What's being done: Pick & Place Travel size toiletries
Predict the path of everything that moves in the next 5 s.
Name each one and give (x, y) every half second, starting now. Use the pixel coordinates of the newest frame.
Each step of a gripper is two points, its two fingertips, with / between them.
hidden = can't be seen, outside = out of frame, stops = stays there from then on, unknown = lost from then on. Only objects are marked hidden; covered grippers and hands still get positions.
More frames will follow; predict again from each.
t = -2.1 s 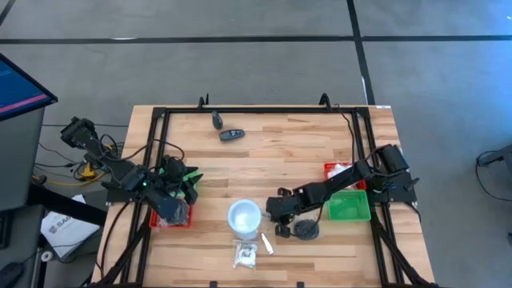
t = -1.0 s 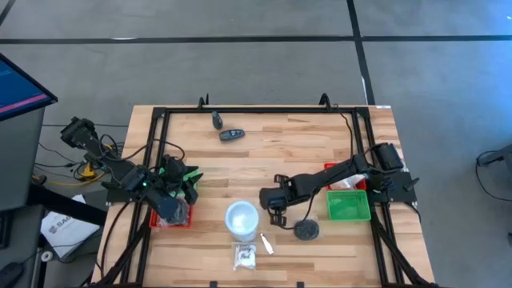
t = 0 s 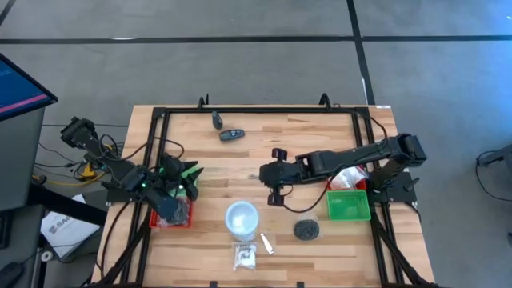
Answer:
silver nail clipper: (257, 178) (245, 171) (237, 166) (235, 169) (233, 170) (233, 169) (234, 169) (235, 169) (220, 167) (198, 172) (188, 180)
robot's left gripper: (199, 162)/(204, 167) (202, 160)/(207, 166) (210, 161)/(215, 167) (225, 161)/(229, 169) (234, 164)/(236, 172) (235, 166)/(237, 174) (236, 169)/(237, 171) (236, 169)/(236, 170) (221, 164)/(221, 165) (202, 168)/(203, 169) (183, 174)/(184, 174)
robot's right gripper: (262, 178)/(262, 178) (250, 172)/(250, 172) (241, 167)/(241, 167) (238, 168)/(238, 168) (237, 169)/(237, 169) (237, 168)/(237, 168) (237, 167)/(237, 167) (241, 169)/(241, 165) (249, 166)/(250, 161) (252, 167)/(253, 162) (258, 169)/(259, 165)

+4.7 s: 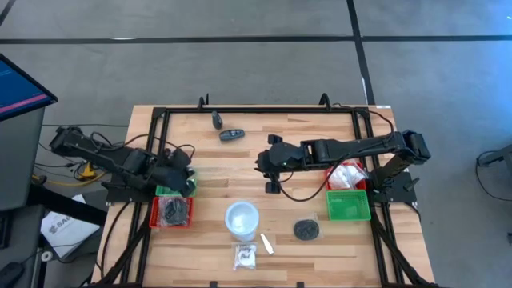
silver nail clipper: (190, 176) (186, 183) (186, 184) (184, 184) (182, 185) (182, 186) hidden hidden hidden hidden hidden
robot's left gripper: (194, 171)/(194, 171) (178, 176)/(178, 177) (175, 178)/(176, 179) (174, 176)/(177, 180) (177, 176)/(180, 180) (195, 179)/(197, 183) (208, 179)/(210, 184) (219, 189)/(221, 194) stops
robot's right gripper: (254, 168)/(255, 163) (261, 170)/(262, 165) (268, 172)/(269, 167) (269, 172)/(270, 167) (271, 176)/(272, 172) (278, 197)/(278, 192) (284, 218)/(284, 213) (294, 222)/(294, 217) (299, 215)/(300, 211) (296, 224)/(297, 219) (294, 227)/(296, 215)

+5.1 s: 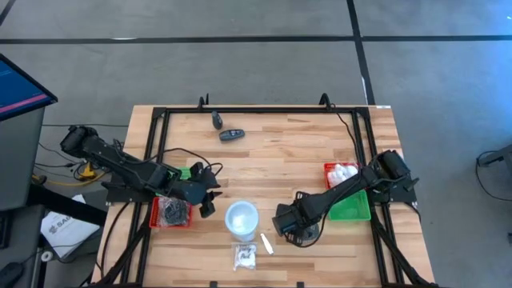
round black sponge in clear wrapper: (306, 229) (306, 229) (307, 228) (307, 227) (305, 223) (301, 217) (292, 200) (276, 179) (254, 162) (243, 149) (237, 141)
robot's left gripper: (221, 187)/(223, 192) (221, 187)/(223, 192) (221, 187)/(223, 192) (221, 187)/(223, 192) (221, 187)/(223, 192) (221, 186)/(223, 191) (222, 182)/(224, 187) (222, 169)/(225, 174) (227, 162)/(231, 167) (231, 156)/(234, 162) (231, 149)/(235, 155)
robot's right gripper: (293, 227)/(296, 214) (290, 229)/(295, 217) (291, 229)/(296, 219) (295, 223)/(295, 223) (292, 221)/(292, 221) (288, 213)/(288, 213) (277, 195)/(277, 195) (259, 175)/(259, 175) (246, 154)/(246, 154) (239, 138)/(239, 138) (237, 129)/(237, 129)

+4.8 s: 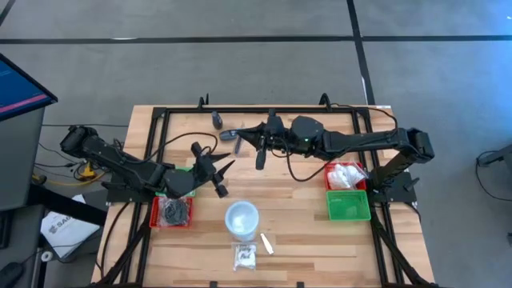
round black sponge in clear wrapper: (238, 142) (237, 140) (236, 137) (234, 142) (232, 147) (230, 153) (220, 176) (208, 193) (195, 201) (185, 206) (179, 208)
robot's left gripper: (232, 153)/(235, 159) (230, 139)/(237, 147) (233, 133)/(241, 143) (235, 134)/(239, 139) (236, 137)/(237, 138) (227, 153)/(228, 154) (218, 176)/(219, 177) (211, 192)/(211, 194) (195, 206)/(195, 207) (181, 210)/(181, 211) (175, 213)/(176, 214)

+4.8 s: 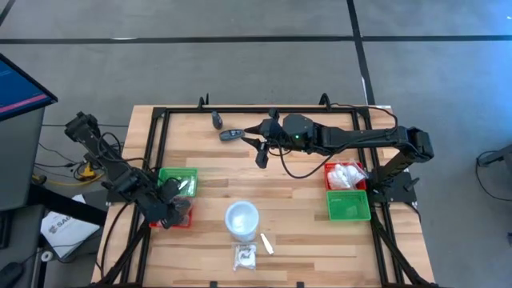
robot's left gripper: (175, 213)/(176, 214) (174, 214)/(175, 215) (176, 217)/(176, 218) (173, 217)/(175, 220) (171, 215)/(175, 221) (168, 211)/(172, 216) (169, 208)/(171, 212) (184, 198)/(185, 204) (198, 194)/(199, 202) (207, 197)/(208, 205) (210, 197)/(211, 205)
robot's right gripper: (241, 137)/(243, 131) (242, 139)/(244, 133) (242, 139)/(244, 133) (242, 139)/(244, 132) (243, 140)/(245, 133) (243, 140)/(245, 133) (244, 141)/(246, 134) (253, 159)/(254, 153) (263, 177)/(265, 171) (274, 213)/(275, 207) (274, 246)/(275, 240)

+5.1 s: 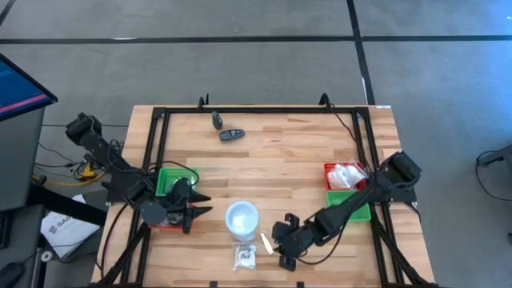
robot's right gripper: (273, 251)/(274, 244) (270, 265)/(271, 260) (271, 261)/(272, 257) (271, 252)/(272, 248) (270, 253)/(271, 249) (268, 255)/(271, 246) (267, 252)/(272, 242) (269, 253)/(273, 244) (265, 257)/(269, 248) (270, 256)/(273, 249) (265, 259)/(268, 252)

